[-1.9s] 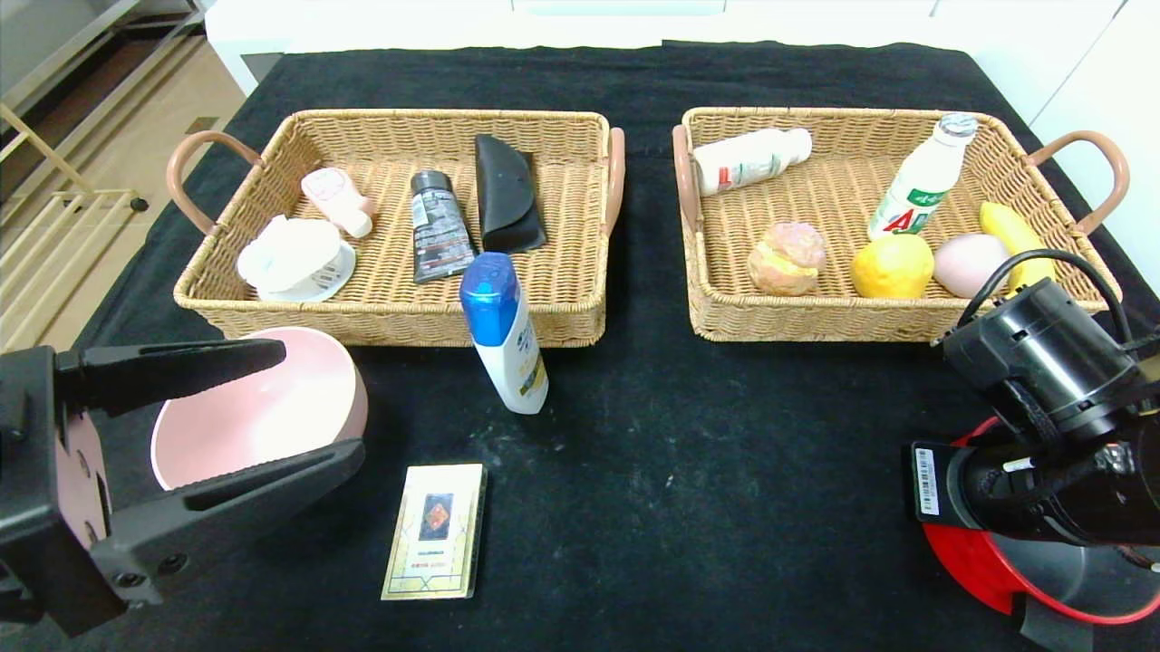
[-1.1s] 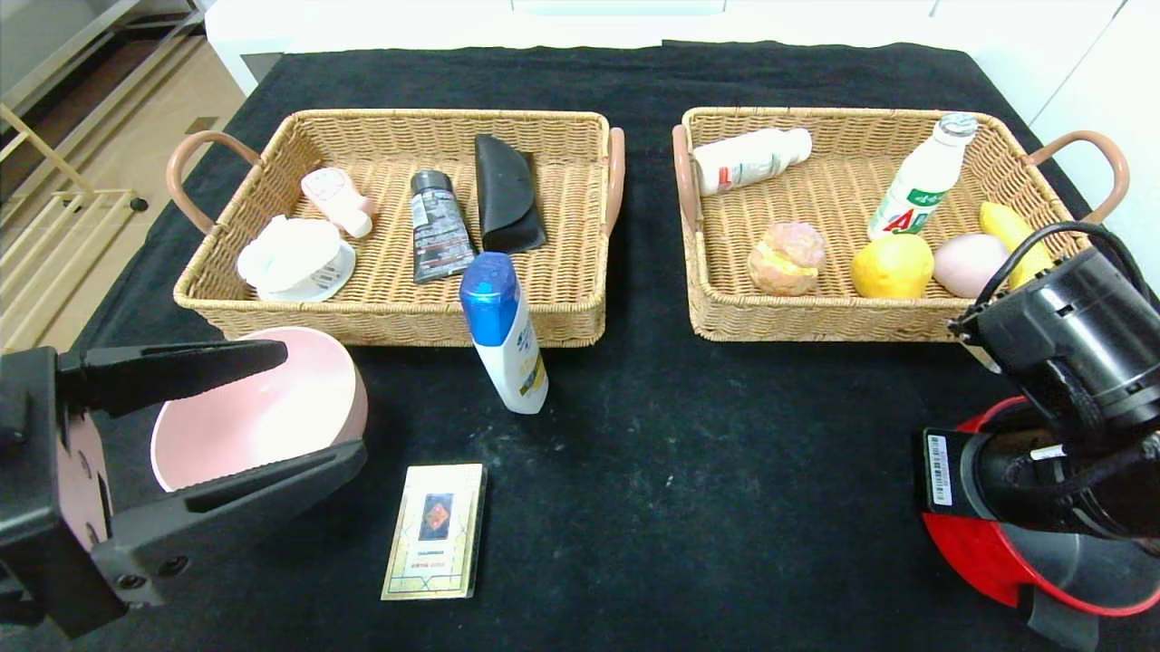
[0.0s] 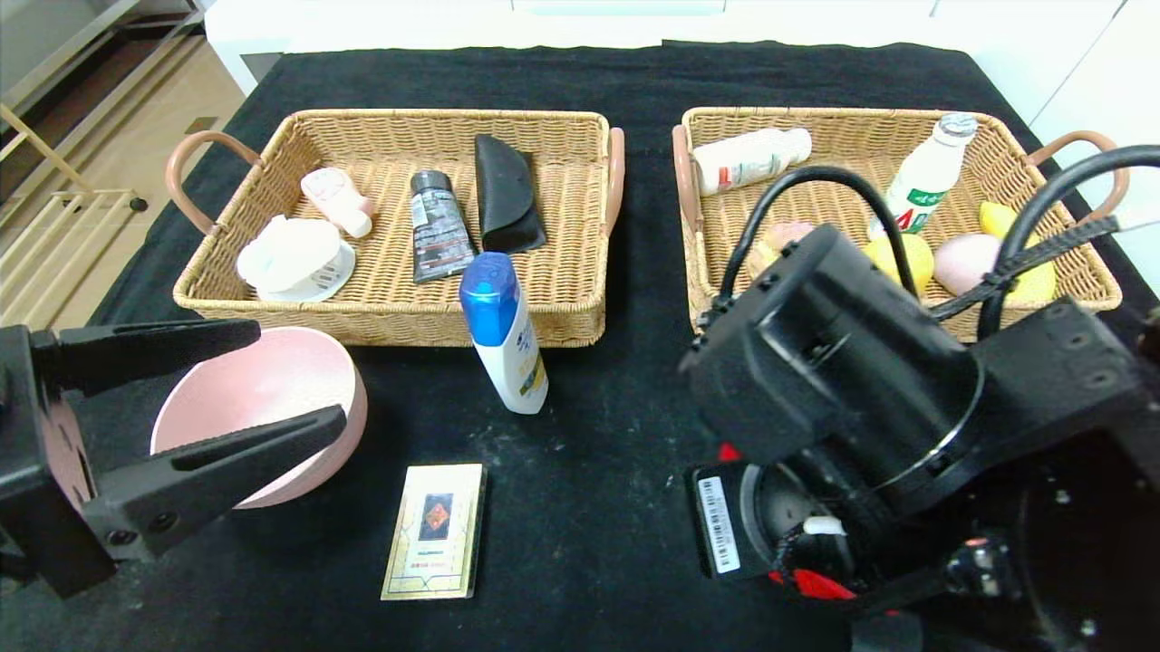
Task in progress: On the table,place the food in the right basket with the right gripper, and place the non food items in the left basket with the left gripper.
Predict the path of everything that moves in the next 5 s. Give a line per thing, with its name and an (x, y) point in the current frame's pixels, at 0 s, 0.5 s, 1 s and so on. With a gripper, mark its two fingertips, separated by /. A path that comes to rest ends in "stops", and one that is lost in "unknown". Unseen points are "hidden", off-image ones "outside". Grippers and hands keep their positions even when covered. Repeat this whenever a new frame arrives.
red pot with gray handles: (839, 498) hidden (674, 481) (646, 479) (618, 476) stops
left gripper: (259, 330)/(344, 418) (220, 305)/(309, 389) (192, 289)/(286, 370) (172, 278)/(270, 352) (152, 266)/(254, 335) (150, 264)/(250, 333) (150, 263)/(250, 332) (153, 265)/(254, 334) (159, 269)/(260, 338) (167, 274)/(269, 343) (176, 279)/(275, 348)
right gripper: (725, 476)/(732, 489) (616, 496)/(624, 508) (565, 485)/(573, 498) (542, 484)/(550, 497) (518, 484)/(527, 496) (533, 470)/(515, 505) (544, 454)/(505, 508) (550, 435)/(499, 501) (581, 407)/(522, 472) (632, 374)/(571, 424) (712, 331)/(645, 371)

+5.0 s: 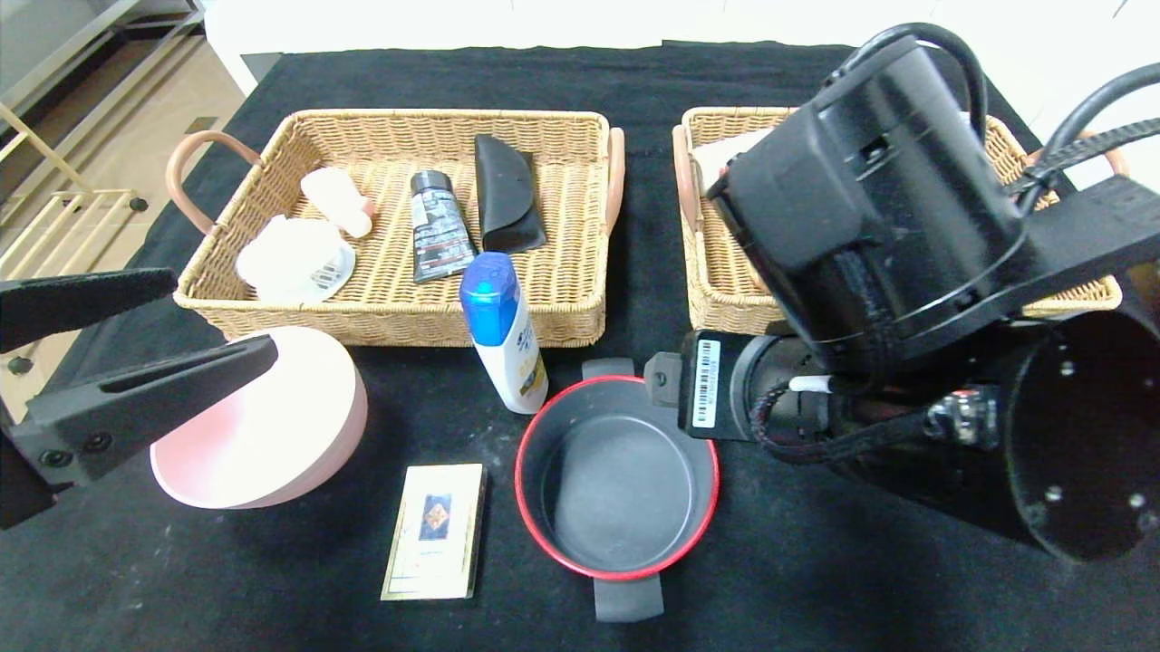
left gripper: (176, 279)/(275, 348) (171, 276)/(272, 345) (181, 290)/(279, 357) (195, 315)/(293, 389) (196, 312)/(292, 386) (250, 337)/(356, 399) (312, 367)/(430, 414) (399, 381)/(521, 428) (437, 368)/(556, 401) (457, 354)/(570, 375) (462, 345)/(574, 358)
right gripper: (712, 331)/(645, 371) (808, 334)/(729, 383) (863, 368)/(765, 417) (868, 356)/(811, 440) (898, 376)/(853, 472) (900, 379)/(855, 476) (896, 380)/(850, 475) (903, 375)/(857, 470) (911, 372)/(865, 471) stops

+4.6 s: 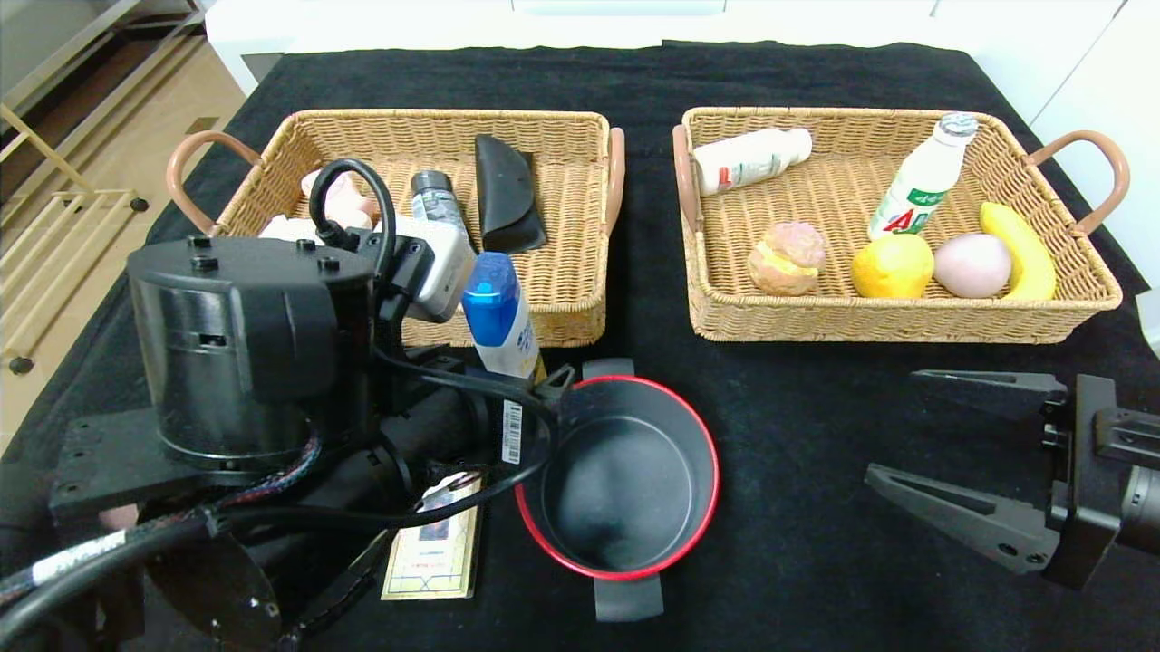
white shampoo bottle with blue cap: (506, 335) (506, 335) (506, 335) (503, 335) (500, 335) (500, 336) (475, 318) (423, 276) (379, 229) (424, 191) (469, 154)
left gripper: (460, 351)/(573, 369) (462, 343)/(574, 355) (464, 334)/(576, 341) (486, 335)/(550, 338) (493, 335)/(540, 337) (492, 336)/(539, 338) (472, 321)/(519, 327) (433, 282)/(482, 293) (402, 236)/(452, 247) (438, 200)/(483, 209) (474, 164)/(514, 171)

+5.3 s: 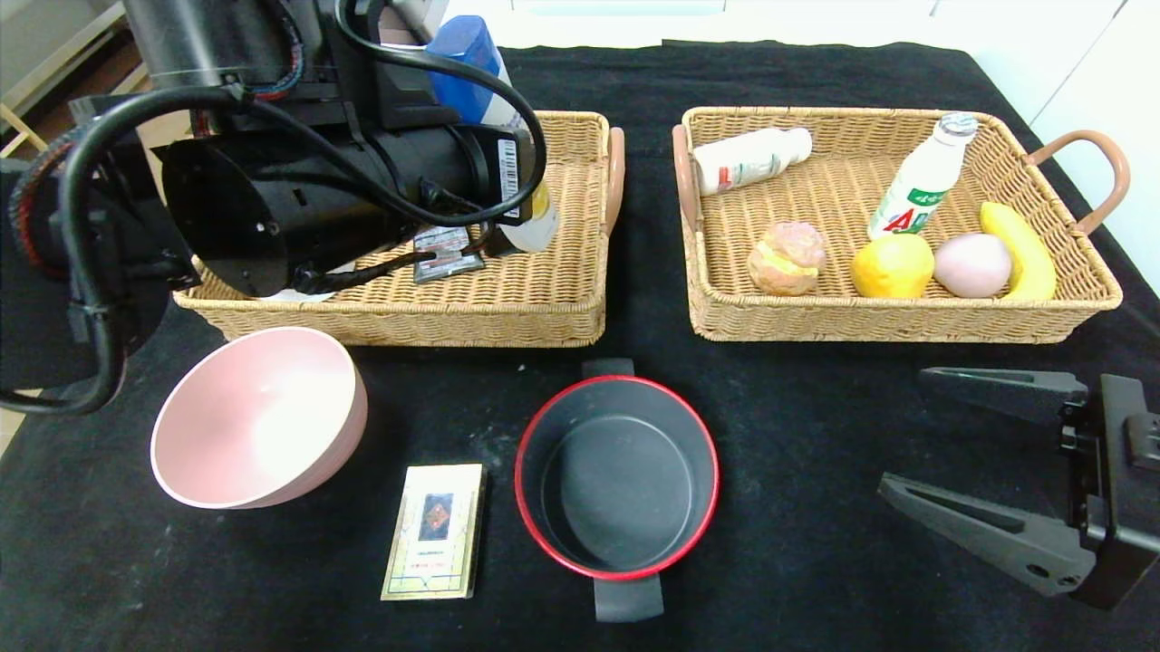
white shampoo bottle with blue cap: (493, 134) (505, 152) (516, 169) (524, 187) (533, 205) stops
left gripper: (493, 145)/(531, 150) (505, 160)/(541, 166) (514, 176)/(551, 181) (509, 188)/(565, 195) (504, 201)/(578, 208) (441, 217)/(539, 244) (380, 296)/(493, 339) (401, 387)/(519, 452) (468, 409)/(568, 496) (512, 409)/(598, 472) (512, 423)/(591, 482)
right gripper: (921, 369)/(881, 482) (920, 371)/(879, 484) (919, 373)/(877, 486) (918, 375)/(877, 487) (917, 377)/(877, 489) (912, 384)/(873, 504) (903, 394)/(867, 517) stops

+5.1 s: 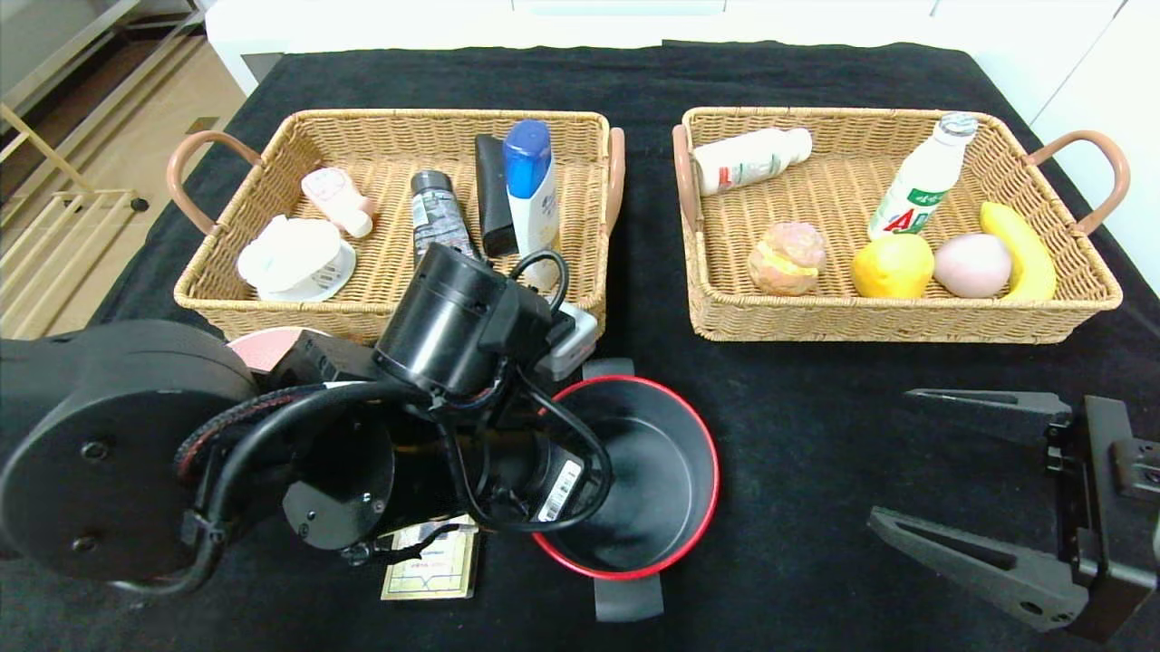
red pot with gray handles: (616, 478) (617, 483) (623, 509) (623, 508) (617, 506) (578, 494) (462, 460) (397, 371) (354, 281) (326, 198) (329, 147)
left gripper: (511, 427)/(589, 485) (518, 449)/(574, 487) (535, 465)/(553, 476) (534, 465)/(552, 476) (529, 461)/(547, 472) (492, 437)/(512, 447) (391, 386)/(413, 395) (319, 310)/(338, 318) (286, 231)/(304, 239) (266, 157)/(282, 164) (276, 112)/(292, 119)

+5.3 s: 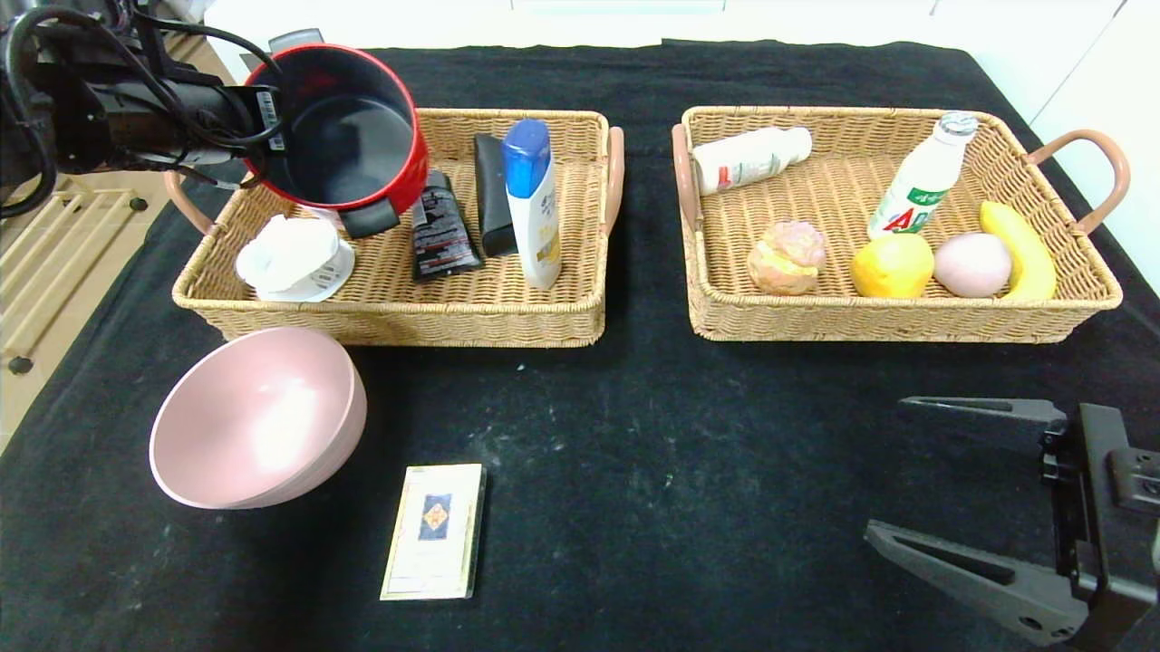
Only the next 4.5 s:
red pot with gray handles: (335, 136) (366, 173) (390, 219) stops
left gripper: (286, 107)/(303, 114) (278, 107)/(321, 131) (272, 109)/(330, 136) (290, 144)/(358, 172) (297, 212)/(372, 254) (301, 304)/(378, 358) (315, 362)/(391, 424) (331, 374)/(405, 436) (337, 370)/(406, 427) (339, 364)/(402, 415)
right gripper: (897, 400)/(865, 529) (897, 402)/(865, 532) (897, 404)/(865, 532) (895, 404)/(863, 536) (894, 407)/(863, 540) (890, 412)/(860, 547) stops

